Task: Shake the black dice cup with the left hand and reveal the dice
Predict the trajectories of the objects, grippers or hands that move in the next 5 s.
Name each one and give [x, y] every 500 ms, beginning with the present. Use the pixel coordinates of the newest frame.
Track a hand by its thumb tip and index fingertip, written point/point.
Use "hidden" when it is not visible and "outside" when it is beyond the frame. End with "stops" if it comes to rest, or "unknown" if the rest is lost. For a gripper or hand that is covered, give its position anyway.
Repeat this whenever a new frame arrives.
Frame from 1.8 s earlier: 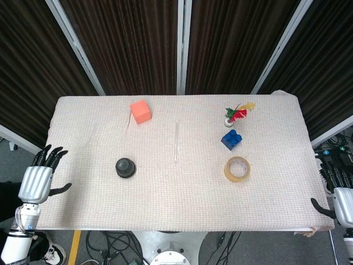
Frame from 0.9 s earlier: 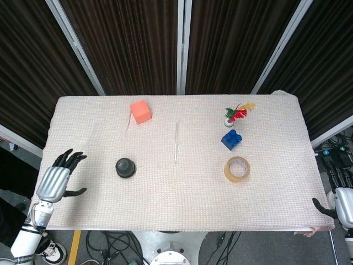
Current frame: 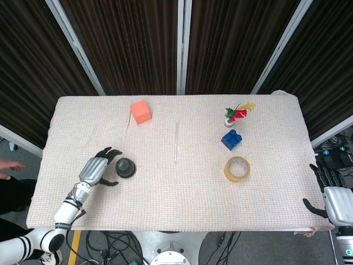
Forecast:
black dice cup cover: [125, 167] [125, 167] [126, 167] [126, 167] [126, 168] [127, 168] [126, 164] [128, 150] [129, 150] [131, 134] [132, 144]
black dice cup base: [126, 168] [126, 168] [127, 168] [127, 168] [127, 169] [127, 169] [127, 165] [129, 151] [130, 152] [132, 136] [133, 146]
left robot hand: [118, 183]/[122, 152] [124, 184]/[129, 155] [126, 183]/[131, 154] [127, 182]/[132, 154] [128, 181]/[133, 153] [129, 180]/[134, 155] [129, 176]/[133, 155] [130, 163]/[135, 140] [131, 164]/[137, 141] [135, 149]/[138, 123] [135, 158]/[139, 135]
right robot hand: [303, 199]/[310, 165] [303, 199]/[310, 165] [305, 199]/[312, 165] [306, 199]/[313, 165] [307, 199]/[315, 165] [308, 199]/[316, 165] [310, 199]/[318, 165] [311, 199]/[321, 164] stops

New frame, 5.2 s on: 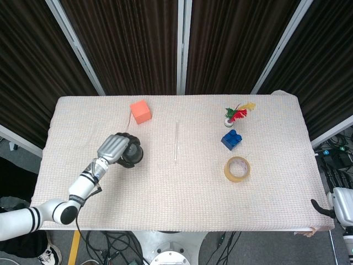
black dice cup cover: [132, 152] [148, 157] [149, 169] [119, 137] [156, 172] [115, 132] [129, 139] [145, 156] [153, 170] [141, 163] [142, 165]
black dice cup base: [133, 154] [149, 158] [150, 171] [119, 139] [157, 174] [115, 134] [129, 140] [145, 158] [153, 172] [141, 166] [143, 167]
left robot hand: [134, 166]/[140, 144] [148, 169]/[157, 149] [149, 182]/[158, 161] [121, 150]/[125, 129] [156, 186]/[166, 164] [116, 145]/[120, 123] [130, 152]/[135, 130] [145, 169]/[153, 148] [153, 183]/[162, 162] [142, 176]/[148, 156] [143, 177]/[150, 155]

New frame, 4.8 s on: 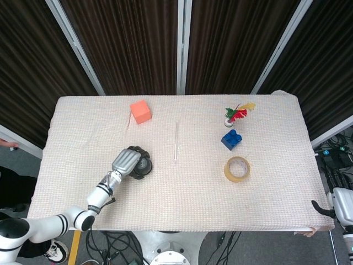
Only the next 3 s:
black dice cup cover: [142, 165] [142, 165] [142, 164] [145, 163] [129, 151] [112, 142] [93, 144]
left robot hand: [143, 177]/[149, 157] [142, 177]/[150, 151] [138, 175]/[150, 150] [140, 174]/[151, 150] [128, 160]/[137, 134] [118, 149]/[123, 119] [112, 145]/[113, 114]

